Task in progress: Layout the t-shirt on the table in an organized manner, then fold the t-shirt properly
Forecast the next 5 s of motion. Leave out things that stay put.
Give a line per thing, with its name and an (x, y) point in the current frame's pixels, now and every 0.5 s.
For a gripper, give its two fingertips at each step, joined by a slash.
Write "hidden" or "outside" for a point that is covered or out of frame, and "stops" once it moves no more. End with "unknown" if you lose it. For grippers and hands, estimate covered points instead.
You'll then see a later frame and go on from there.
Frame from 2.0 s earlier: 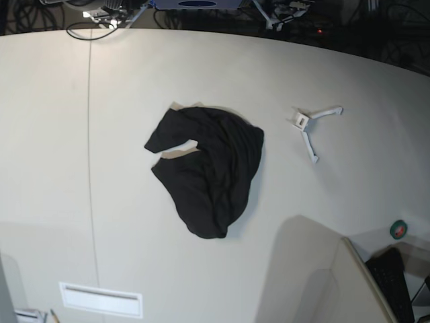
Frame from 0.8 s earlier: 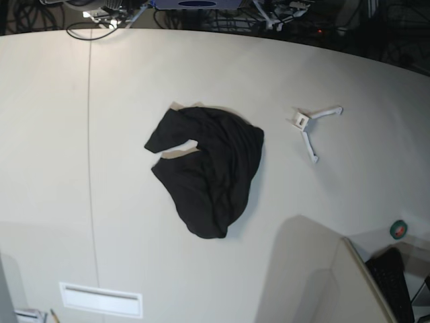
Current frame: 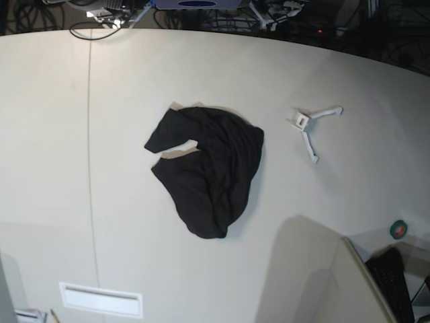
robot's left gripper: (266, 10)/(266, 10) (266, 7)/(266, 7) (264, 1)/(263, 1) outside outside outside (324, 7)/(324, 7) (320, 36)/(319, 36) (324, 65)/(323, 65) (315, 103)/(314, 103) (304, 126)/(304, 126)
robot's right gripper: (127, 19)/(127, 19) (126, 19)/(126, 19) (118, 10)/(118, 10) outside outside outside outside outside/(21, 0) (8, 33)/(3, 34) (9, 47)/(4, 48) (15, 59)/(10, 59)

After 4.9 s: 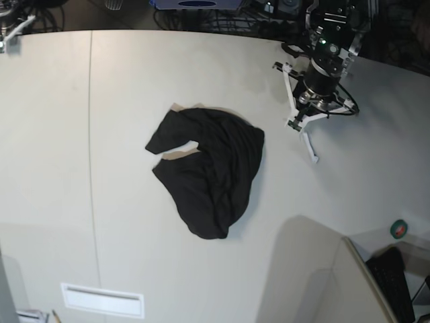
robot's left gripper: (304, 125)/(304, 125) (303, 121)/(303, 121) (301, 115)/(300, 115) (301, 113)/(301, 113) (300, 113)/(300, 113) (298, 114)/(298, 114) (294, 122)/(294, 122) (282, 131)/(282, 131) (283, 127)/(283, 127) (277, 136)/(277, 136) (276, 133)/(276, 133)
robot's right gripper: (15, 58)/(10, 59) (10, 50)/(5, 51) (10, 26)/(5, 27) (6, 6)/(0, 7) outside outside (10, 158)/(0, 159) (67, 159)/(57, 162) (95, 160)/(85, 166) (148, 146)/(132, 158) (145, 136)/(129, 150)

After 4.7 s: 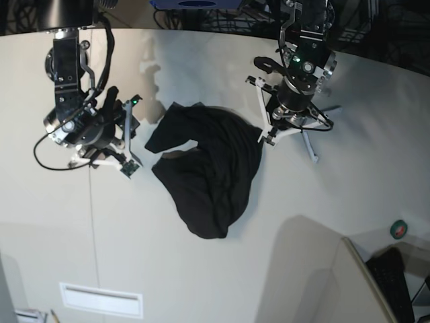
black t-shirt: (209, 168) (209, 168) (209, 168) (209, 168) (209, 168) (209, 168) (198, 163) (192, 160) (190, 159) (189, 157) (187, 155)
robot's left gripper: (277, 135)/(277, 135) (278, 135)/(278, 135) (278, 133)/(278, 133) (278, 129)/(277, 129) (277, 126)/(277, 125) (278, 126)/(278, 126) (278, 126)/(277, 126) (271, 149)/(258, 141) (270, 146)/(257, 140) (271, 152)/(255, 142) (268, 166)/(253, 156)
robot's right gripper: (135, 140)/(118, 154) (146, 145)/(126, 154) (145, 133)/(122, 137) (156, 143)/(135, 139) (169, 146)/(149, 140) (181, 146)/(163, 140) (176, 126)/(174, 125) (153, 128)/(151, 128) (149, 130)/(148, 130) (145, 122)/(144, 122) (144, 120)/(143, 120)

